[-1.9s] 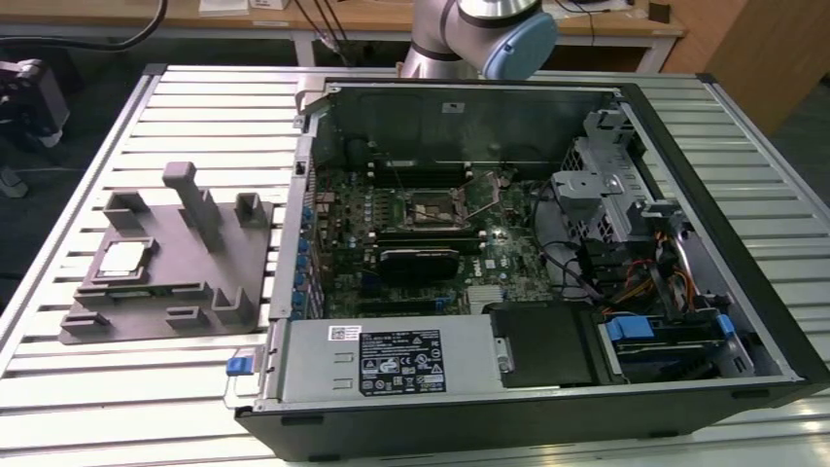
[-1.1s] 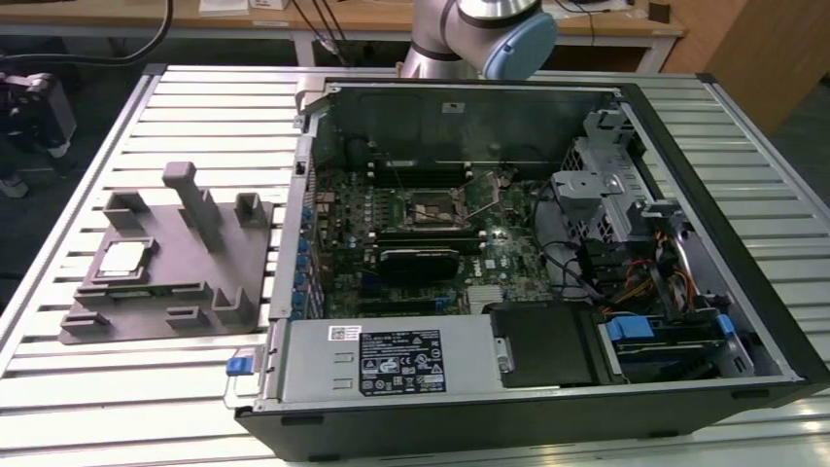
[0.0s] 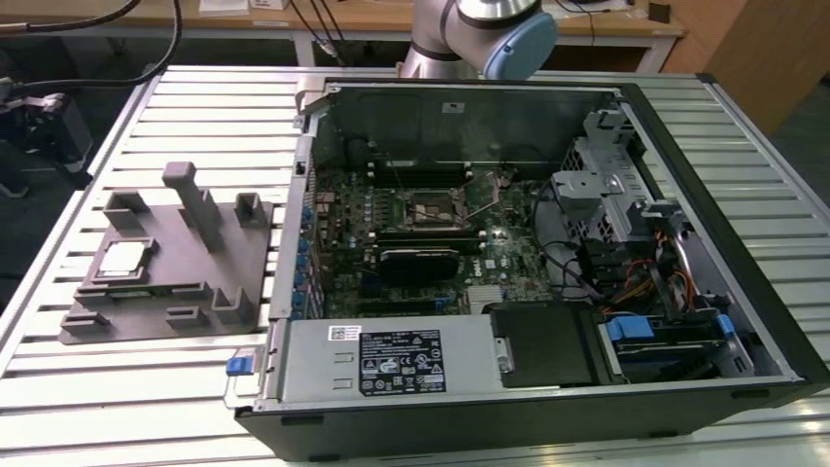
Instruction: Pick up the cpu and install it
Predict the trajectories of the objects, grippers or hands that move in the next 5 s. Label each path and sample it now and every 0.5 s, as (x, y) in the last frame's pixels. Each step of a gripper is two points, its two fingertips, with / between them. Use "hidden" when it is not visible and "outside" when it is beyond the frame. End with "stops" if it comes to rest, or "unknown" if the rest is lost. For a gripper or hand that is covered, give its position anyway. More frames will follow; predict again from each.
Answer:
gripper: (93, 196)/(38, 198) (100, 201)/(46, 204) (110, 205)/(45, 208) (113, 211)/(50, 214) (118, 216)/(55, 219) (120, 219)/(58, 222) (123, 224)/(62, 226) (126, 228)/(66, 230) (129, 233)/(69, 236) (133, 238)/(74, 241) (137, 242)/(79, 245)

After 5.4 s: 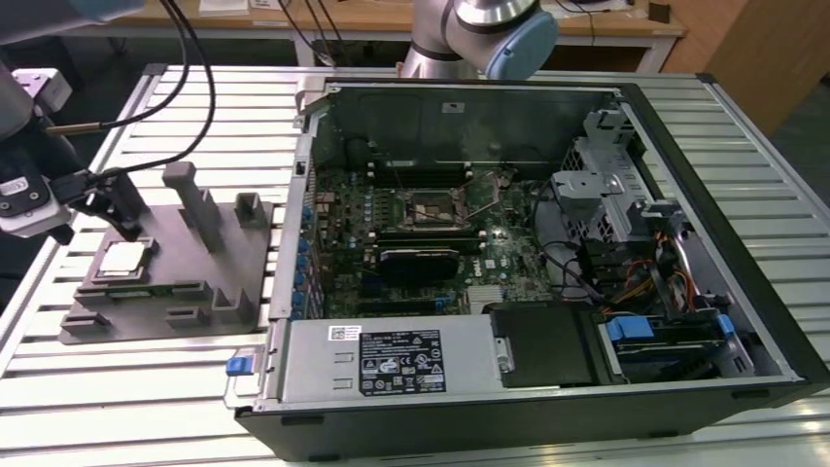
gripper: (140, 245)/(82, 247) (143, 249)/(87, 251) (147, 253)/(91, 255) (150, 256)/(94, 258) (152, 257)/(97, 259) (154, 259)/(99, 261) (155, 261)/(101, 263) (154, 264)/(107, 265) stops

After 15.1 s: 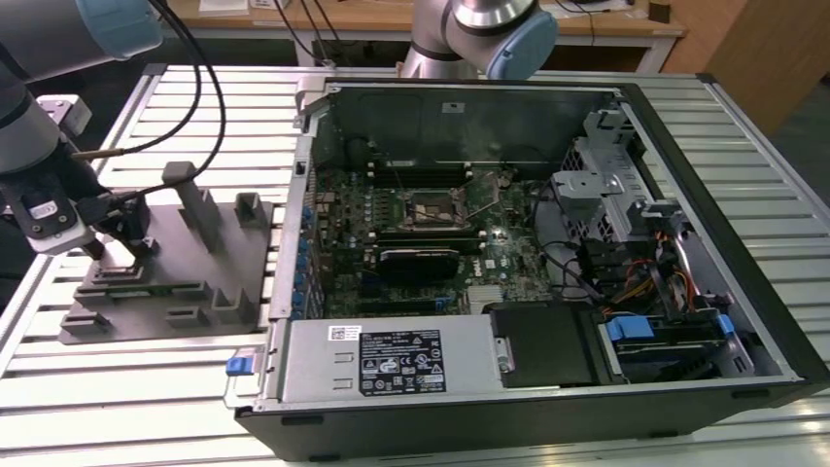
silver square CPU: (119, 252) (117, 249) (113, 246) (110, 243) (106, 239) (104, 237) (103, 236) (102, 235) stops
gripper: (146, 259)/(111, 261) (144, 257)/(109, 258) (141, 254)/(106, 255) (139, 250)/(103, 252) (136, 247)/(100, 249) (135, 245)/(98, 247) (134, 244)/(97, 246) (132, 243)/(96, 244) stops

